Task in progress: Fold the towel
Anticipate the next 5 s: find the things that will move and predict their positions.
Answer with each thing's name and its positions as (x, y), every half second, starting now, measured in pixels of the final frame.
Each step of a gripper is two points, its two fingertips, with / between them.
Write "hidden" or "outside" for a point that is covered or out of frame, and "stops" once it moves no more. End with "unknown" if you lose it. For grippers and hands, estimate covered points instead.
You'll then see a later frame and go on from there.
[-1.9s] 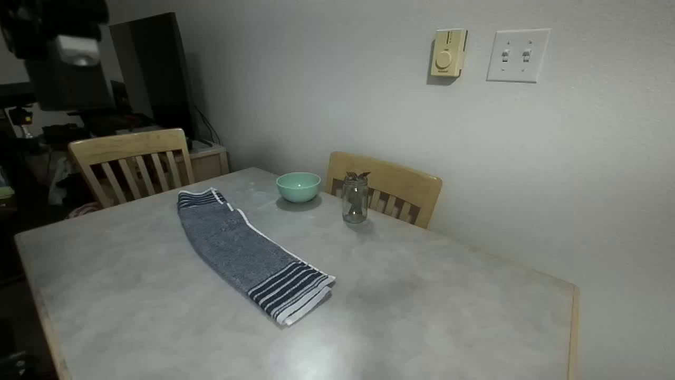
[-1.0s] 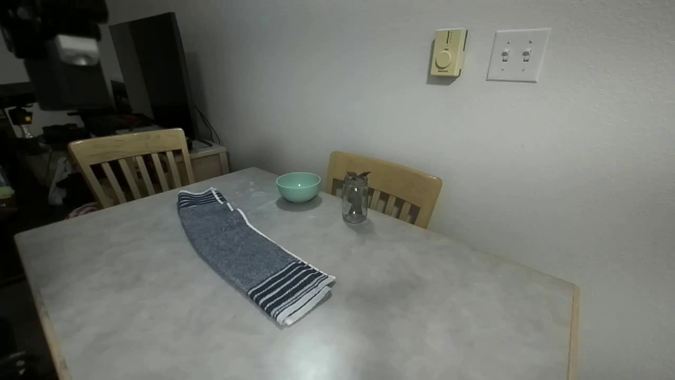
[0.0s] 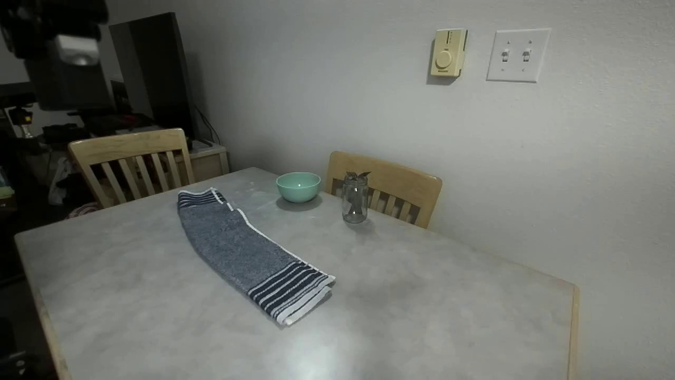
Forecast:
gripper: (95, 102)/(61, 108) (127, 109)/(86, 112) (206, 172)/(156, 161) (220, 217)/(169, 198) (223, 221)/(170, 201) (252, 235)/(197, 226) (266, 241)/(211, 236) (267, 235)/(215, 232) (291, 251)/(242, 249) (313, 273)/(268, 270) (313, 276)/(269, 271)

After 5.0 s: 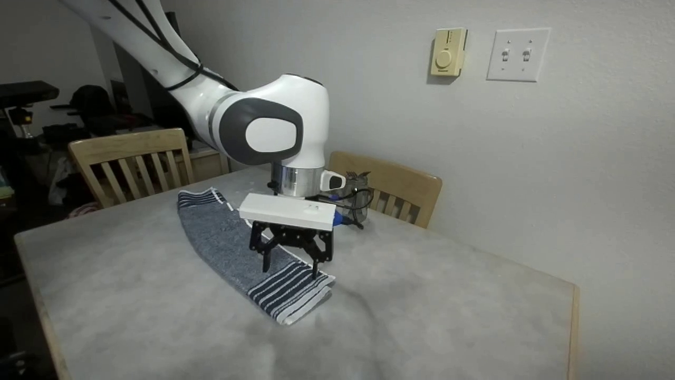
gripper: (313, 276)/(269, 271) (304, 311)/(262, 298) (310, 316)/(271, 298) (320, 303)/(285, 281) (320, 306)/(287, 281) (320, 304)/(287, 280) (320, 304)/(289, 281) (319, 304)/(297, 288) (315, 302)/(297, 288) (304, 297)/(301, 295) (310, 313)/(307, 311)

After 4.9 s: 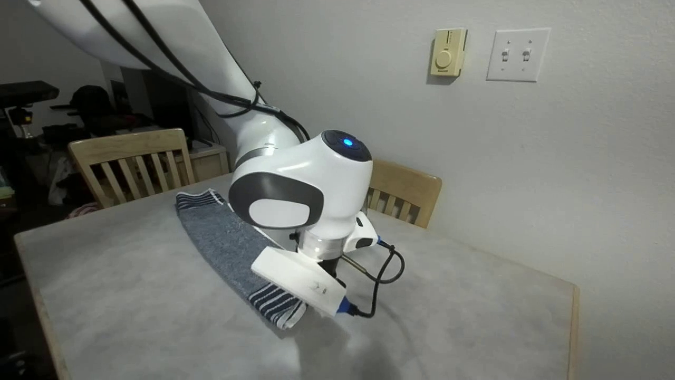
blue striped towel: (249, 260) (259, 294) (272, 313) (273, 305) (264, 283) (256, 270) (248, 264) (244, 265) (242, 264) stops
gripper: (306, 303)/(303, 301) (337, 356)/(332, 355) outside (352, 278)/(346, 278) (296, 201)/(291, 202) (258, 187)/(254, 187) (248, 184)/(244, 184) (244, 181)/(240, 181) (247, 203)/(243, 203) (241, 199)/(238, 198) (235, 200)/(231, 199)

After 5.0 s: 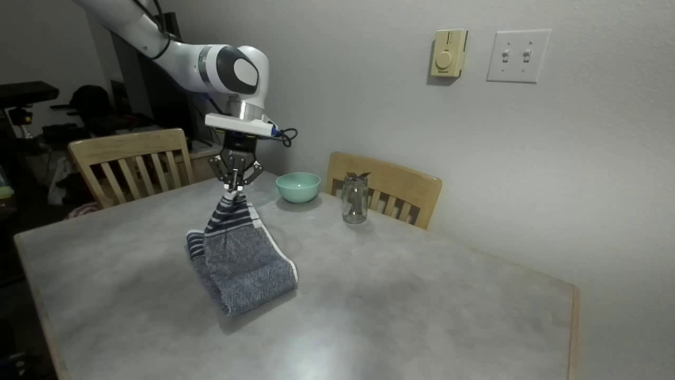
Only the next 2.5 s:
gripper: (235, 200)/(231, 199) (235, 195)/(232, 196) (229, 208)/(226, 208) (206, 223)/(203, 224) (204, 224)/(189, 226) (228, 200)/(205, 202)

